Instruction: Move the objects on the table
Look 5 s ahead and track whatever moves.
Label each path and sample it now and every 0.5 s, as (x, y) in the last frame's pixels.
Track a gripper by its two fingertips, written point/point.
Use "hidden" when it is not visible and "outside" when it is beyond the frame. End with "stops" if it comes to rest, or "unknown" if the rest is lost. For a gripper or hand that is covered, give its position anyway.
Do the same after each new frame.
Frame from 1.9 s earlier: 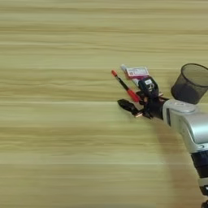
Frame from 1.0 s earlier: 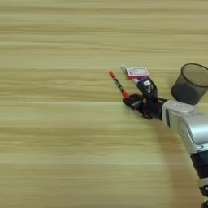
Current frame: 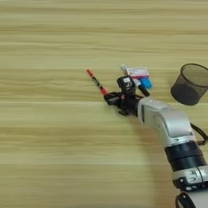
black robot gripper: (104, 97)/(108, 94) (105, 91)/(118, 84) (105, 85)/(127, 73) (115, 77)/(139, 68) (122, 73)/(148, 66) (125, 73)/(151, 67) (125, 74)/(151, 68) (125, 75)/(150, 68) (124, 75)/(149, 68) (124, 75)/(148, 69) (126, 75)/(147, 69)

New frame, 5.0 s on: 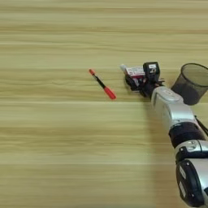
small red and white box: (137, 72) (134, 70) (126, 72) (121, 77) (117, 82) (117, 83) stops
black robot gripper: (126, 75)/(147, 69) (123, 73)/(143, 67) (116, 76)/(136, 68) (111, 81)/(131, 72) (107, 86)/(127, 76) (104, 88)/(127, 76) (106, 82)/(131, 71) (116, 77)/(141, 68) (126, 72)/(151, 65) (129, 74)/(155, 68) (130, 76)/(155, 70)

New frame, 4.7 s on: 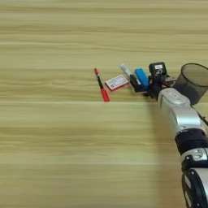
red and black marker: (101, 85) (101, 85) (101, 85) (101, 85) (100, 85) (97, 85) (93, 86) stops
small red and white box: (117, 83) (117, 83) (116, 83) (114, 83) (112, 83) (110, 84) (109, 84) stops
white marker with black cap: (135, 81) (135, 81) (135, 81) (135, 81) (132, 82) (125, 84) stops
blue rectangular block: (143, 78) (143, 78) (142, 78) (140, 79) (137, 80) (131, 83) stops
black robot gripper: (131, 75)/(156, 69) (129, 77)/(154, 71) (128, 79)/(151, 72) (125, 80)/(146, 73) (123, 82)/(141, 75) (122, 84)/(137, 77) (120, 86)/(138, 78) (117, 78)/(142, 69) (117, 69)/(144, 60) (145, 48)/(168, 42) (194, 26)/(206, 23)

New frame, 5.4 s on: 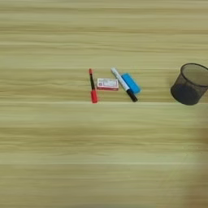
black mesh pen holder: (191, 84) (191, 84) (183, 83) (176, 83) (174, 83) stops
black robot gripper: outside outside outside (199, 72)/(206, 70) (201, 72)/(206, 71) outside outside (143, 67)/(173, 53) (118, 92)/(143, 79) (119, 101)/(143, 90) (119, 104)/(142, 93)

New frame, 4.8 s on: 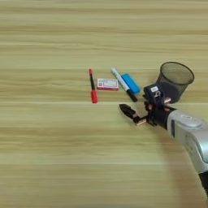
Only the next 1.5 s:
black robot gripper: (120, 105)/(143, 95) (118, 102)/(141, 92) (118, 100)/(139, 91) (121, 99)/(136, 92)

